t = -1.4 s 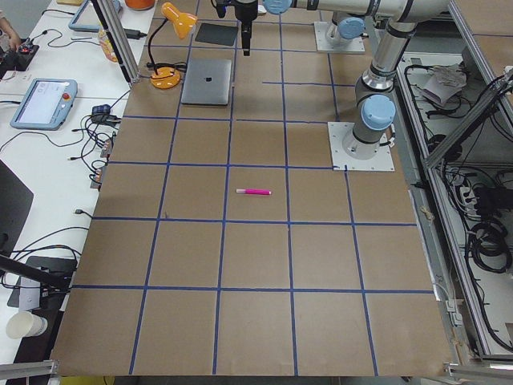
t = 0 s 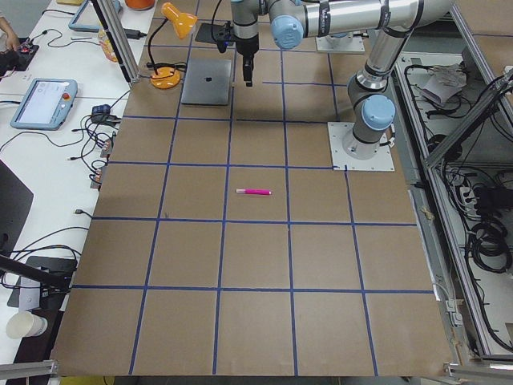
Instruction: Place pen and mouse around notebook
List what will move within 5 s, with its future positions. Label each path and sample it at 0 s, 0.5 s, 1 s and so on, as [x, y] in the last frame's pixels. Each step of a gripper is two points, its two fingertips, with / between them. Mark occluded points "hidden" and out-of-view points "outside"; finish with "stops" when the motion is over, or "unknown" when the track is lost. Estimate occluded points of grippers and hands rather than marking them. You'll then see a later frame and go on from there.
pink pen: [253, 192] [253, 192] [253, 192] [253, 192] [253, 192] [254, 186] [254, 164] [252, 137] [252, 115] [251, 92] [251, 81]
right gripper: [248, 87]/[248, 83] [250, 134]/[251, 128] [252, 177]/[253, 170] [253, 187]/[253, 179] [254, 197]/[254, 189] [256, 195]/[256, 187] [257, 172]/[256, 166] [258, 142]/[254, 138] [257, 117]/[252, 114] [256, 91]/[250, 90] [256, 78]/[248, 77]

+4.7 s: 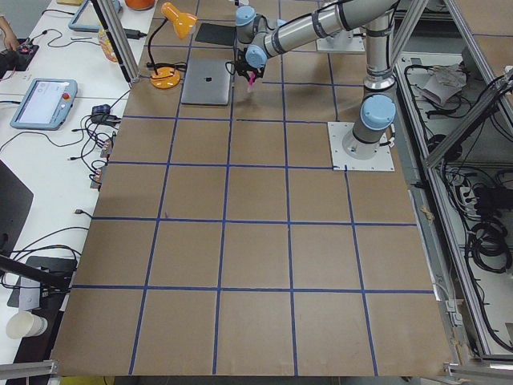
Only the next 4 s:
right gripper: [256, 79]/[248, 79] [256, 76]/[248, 75] [256, 73]/[248, 71] [254, 68]/[248, 66] [250, 61]/[247, 58] [246, 56]/[246, 52] stops

